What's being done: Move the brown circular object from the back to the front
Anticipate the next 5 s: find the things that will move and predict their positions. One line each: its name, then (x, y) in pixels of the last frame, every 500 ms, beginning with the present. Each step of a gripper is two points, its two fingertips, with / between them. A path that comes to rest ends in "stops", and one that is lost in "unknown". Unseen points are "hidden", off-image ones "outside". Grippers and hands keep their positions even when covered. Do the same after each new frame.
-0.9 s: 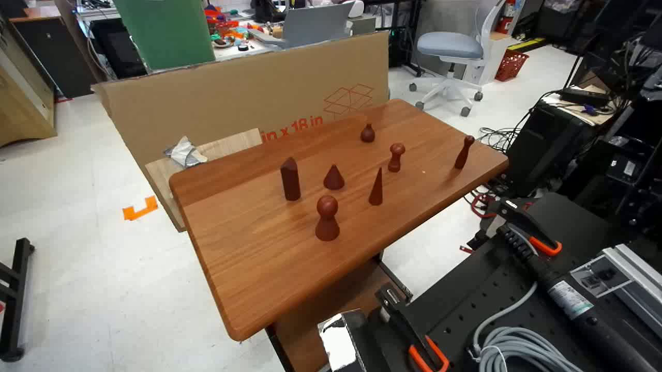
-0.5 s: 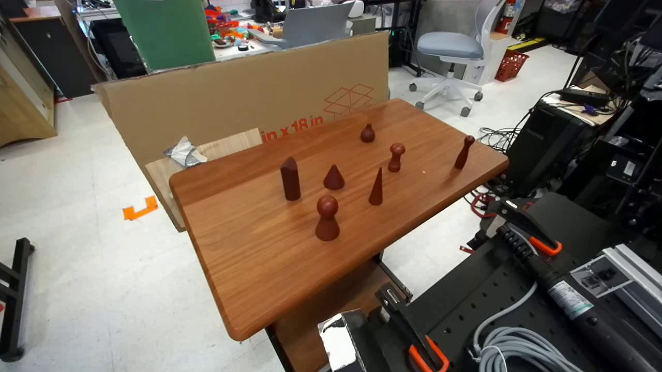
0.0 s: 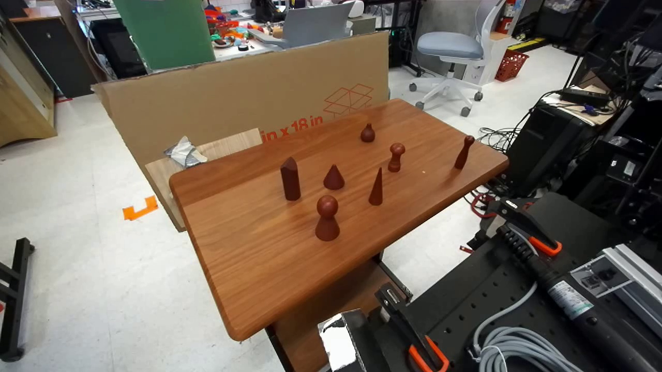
brown round wooden piece with pointed top: (367, 133) (367, 133) (367, 133) (367, 133) (367, 133) (367, 133) (367, 133) (367, 133) (372, 125) (394, 103) (424, 100)
gripper: (654, 44)/(614, 30) (541, 20)/(487, 19) (465, 33)/(412, 35) (435, 57)/(391, 65) (416, 75)/(378, 87) (406, 101)/(371, 113) (391, 116)/(359, 130) (380, 130)/(359, 141) (374, 121)/(369, 124) (397, 90)/(393, 92) (434, 91)/(430, 93)

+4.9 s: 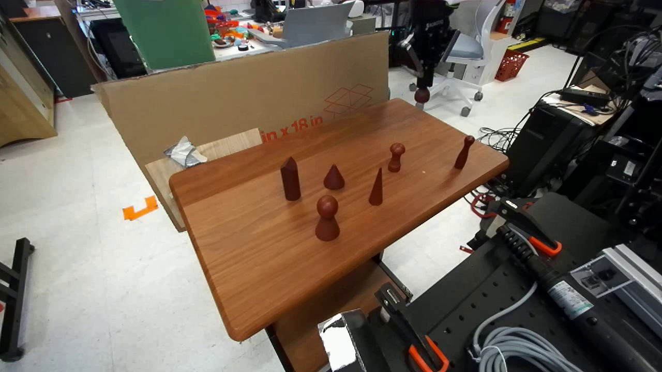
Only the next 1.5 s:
brown round wooden piece with pointed top: (422, 94) (429, 117) (433, 133) (433, 133)
gripper: (427, 86)/(422, 88) (437, 115)/(433, 117) (439, 126)/(434, 128) (436, 93)/(413, 100)

